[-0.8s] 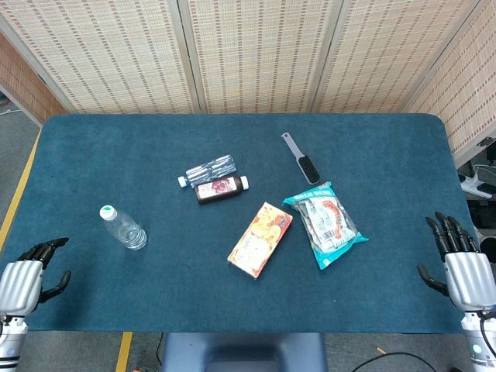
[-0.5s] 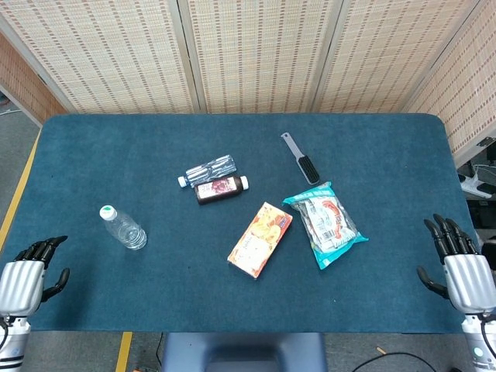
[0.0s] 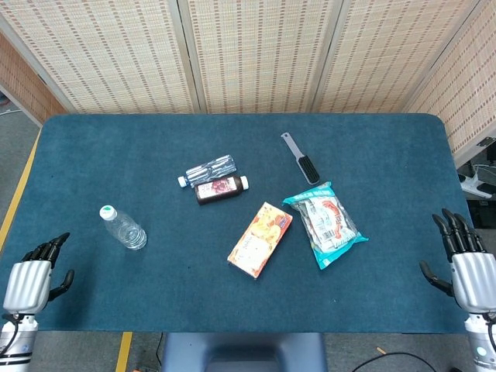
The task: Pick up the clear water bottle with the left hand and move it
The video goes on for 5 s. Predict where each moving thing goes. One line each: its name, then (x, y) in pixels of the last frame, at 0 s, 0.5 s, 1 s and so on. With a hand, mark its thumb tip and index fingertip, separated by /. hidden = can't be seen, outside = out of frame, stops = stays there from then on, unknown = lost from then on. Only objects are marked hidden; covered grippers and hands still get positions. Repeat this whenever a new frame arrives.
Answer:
clear water bottle with white-green cap: (125, 229) (125, 229) (125, 229) (129, 228) (131, 226) (107, 218) (89, 206) (97, 206) (89, 207) (100, 199) (91, 193)
left robot hand: (72, 270)/(69, 233) (97, 259)/(85, 223) (119, 247)/(97, 214) (136, 237)/(112, 206) (139, 231)/(115, 206) (118, 220)/(94, 201) (100, 209)/(74, 193) (106, 209)/(81, 196) (100, 210)/(78, 193) (108, 203)/(82, 188) (101, 197)/(81, 176)
right robot hand: (422, 262)/(433, 215) (418, 261)/(429, 212) (415, 263)/(424, 214) (412, 265)/(421, 217) (411, 265)/(418, 217) (410, 265)/(416, 217) (409, 265)/(413, 218) stops

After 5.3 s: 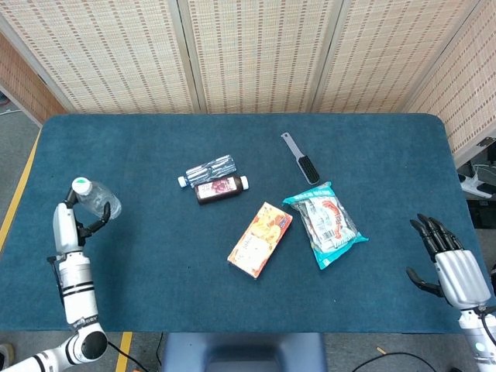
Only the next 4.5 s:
clear water bottle with white-green cap: (98, 199) (99, 208) (112, 221) (112, 223) (109, 224) (105, 231) (115, 225) (111, 221) (105, 222) (105, 222)
left robot hand: (108, 203)/(84, 184) (109, 212)/(85, 192) (122, 225)/(102, 205) (122, 227)/(99, 208) (119, 229)/(91, 199) (113, 239)/(89, 205) (124, 243)/(104, 207) (117, 245)/(94, 210) (99, 247)/(81, 214) (84, 249)/(77, 216)

